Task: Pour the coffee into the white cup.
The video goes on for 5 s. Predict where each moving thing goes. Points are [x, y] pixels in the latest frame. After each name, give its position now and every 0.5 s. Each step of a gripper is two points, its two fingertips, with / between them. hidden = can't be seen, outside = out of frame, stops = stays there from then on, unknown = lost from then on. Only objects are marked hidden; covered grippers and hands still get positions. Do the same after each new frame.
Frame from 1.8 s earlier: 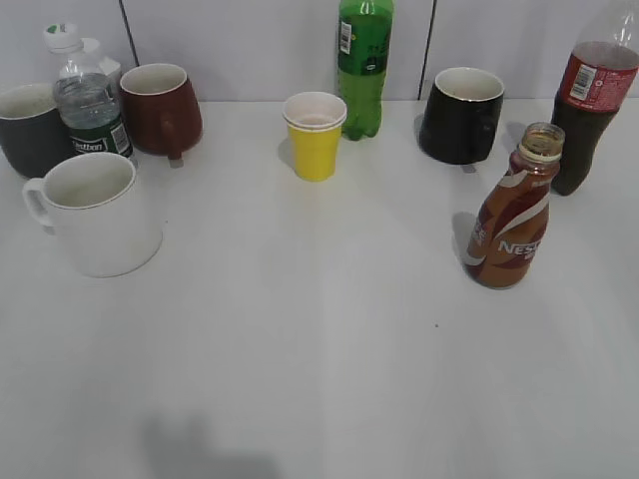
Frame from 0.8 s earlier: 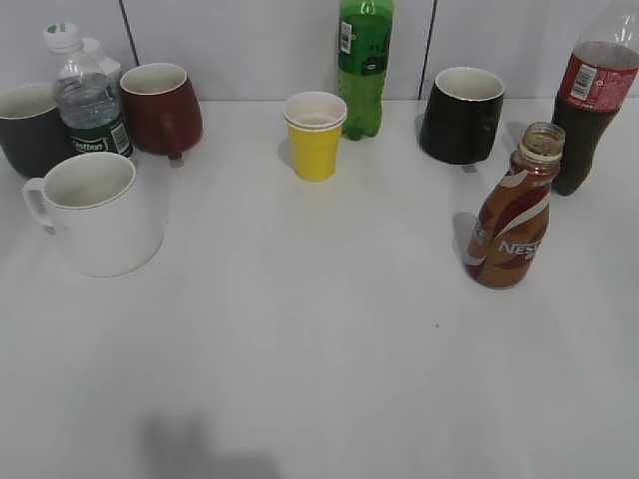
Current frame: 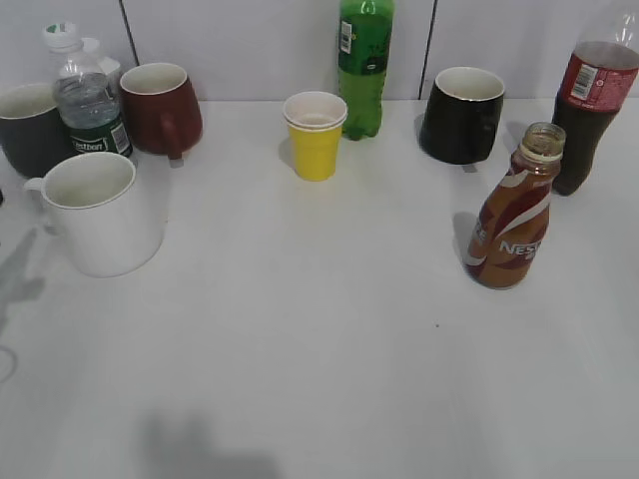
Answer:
white mug: [100, 214] [100, 214] [100, 214] [97, 212] [100, 209] [109, 211] [109, 199] [147, 189] [177, 187] [178, 189] [179, 194]
robot's left gripper: outside outside/[37, 223] outside/[40, 195] [22, 186]/[58, 194] [51, 176]/[69, 181] [75, 181]/[78, 182] [79, 168]/[82, 169] [134, 135]/[136, 137] [167, 136]/[169, 137] [167, 136]/[169, 138] [170, 141]/[172, 143]

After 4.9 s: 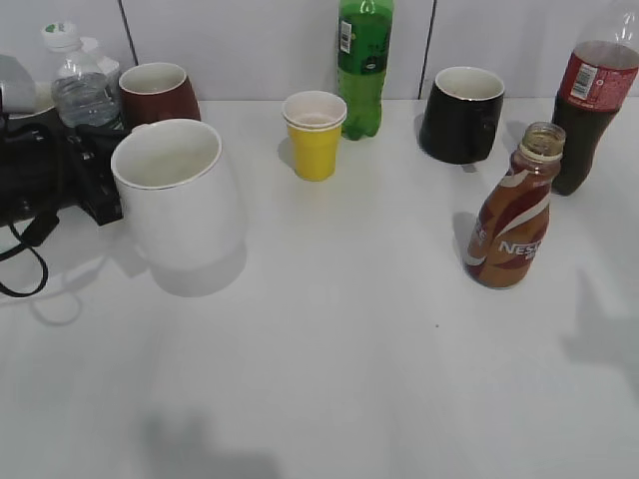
white mug: [179, 194] [179, 194] [179, 194] [179, 194] [179, 194] [179, 194] [190, 198] [209, 206] [267, 205] [336, 198] [390, 191]
brown Nescafe coffee bottle: [512, 213] [512, 213] [512, 213] [512, 213] [512, 213] [513, 212] [516, 208] [520, 201] [544, 99] [509, 44] [485, 3]
robot's left gripper: [170, 141]/[172, 143] [170, 141]/[172, 143] [170, 141]/[172, 143] [170, 141]/[172, 143] [170, 141]/[172, 143] [170, 141]/[172, 143] [170, 141]/[172, 143] [198, 148]/[200, 150] [269, 141]/[271, 144] [338, 129]/[340, 132] [381, 126]/[383, 128]
robot's right gripper: outside outside [574, 237]/[636, 217] [515, 278]/[565, 267] [497, 289]/[551, 275] [472, 232]/[520, 212] [471, 222]/[510, 205] [473, 219]/[512, 201] [494, 112]/[541, 77] [433, 50]/outside [434, 26]/outside

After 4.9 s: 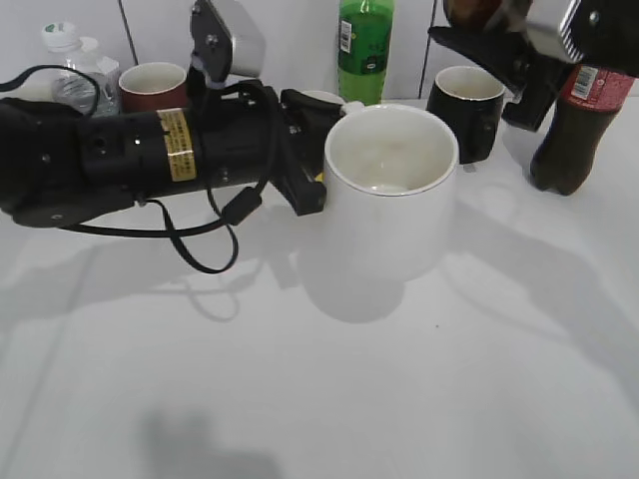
white mug: [389, 192] [395, 190] [408, 196] [413, 202] stops
brown Nescafe coffee bottle: [483, 2] [492, 4] [497, 9] [496, 12] [498, 15] stops
robot's left gripper: [379, 121]/[381, 123] [374, 123]/[376, 125] [393, 132]/[396, 135] [395, 134]/[397, 136] stops
robot's right gripper: [433, 25]/outside [438, 28]/outside [441, 35]/outside [444, 38]/outside [446, 39]/outside [450, 41]/outside [451, 41]/outside [454, 43]/outside stops

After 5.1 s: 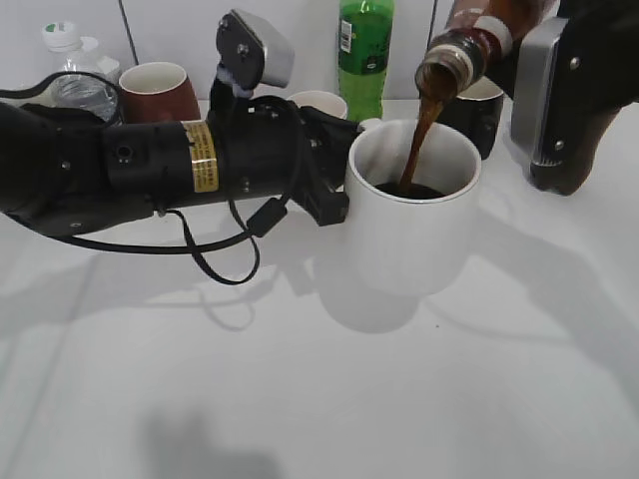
white mug: [412, 207] [389, 176] [312, 140] [208, 164] [167, 183] [150, 192] [142, 196] stops
brown Nescafe coffee bottle: [498, 18] [486, 14] [475, 25] [486, 26] [486, 25] [486, 24] [485, 24] [488, 26] [505, 55] [515, 99] [510, 133]
robot's left gripper: [394, 138]/[396, 140] [378, 114]/[380, 116] [292, 78]/[294, 80] [174, 120]/[177, 122] [110, 121]/[113, 122] [89, 159]/[93, 160] [97, 170]/[100, 170] [81, 174]/[98, 176] [45, 193]/[66, 195] [55, 154]/[77, 159] [74, 162]/[95, 169]
robot's right gripper: [456, 43]/outside [431, 35]/outside [435, 28]/outside [440, 23]/outside [441, 20]/outside [441, 19]/outside [441, 19]/outside [441, 19]/outside [457, 42]/[507, 18] [482, 111]/[533, 93] [466, 146]/[514, 135]

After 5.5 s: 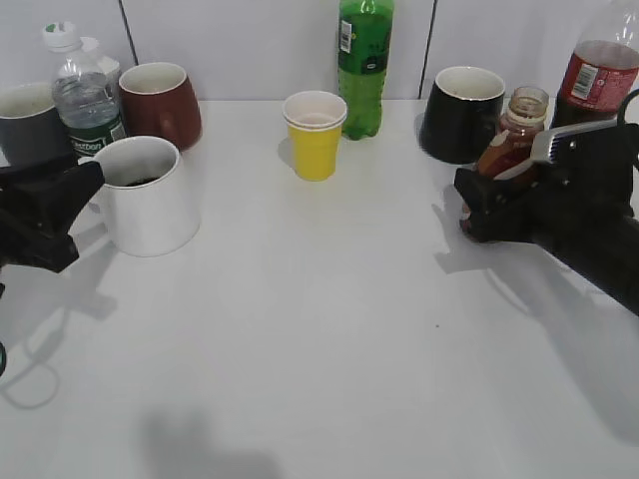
robot's left gripper: [75, 163]/[96, 170] [76, 163]/[96, 170] [106, 195]/[139, 207] [71, 217]/[111, 219] outside/[40, 201] outside outside outside outside outside outside
robot's right gripper: [462, 179]/[507, 168] [459, 191]/[511, 179] [479, 213]/[538, 200] [518, 222]/[582, 209] [580, 163]/outside outside outside stops

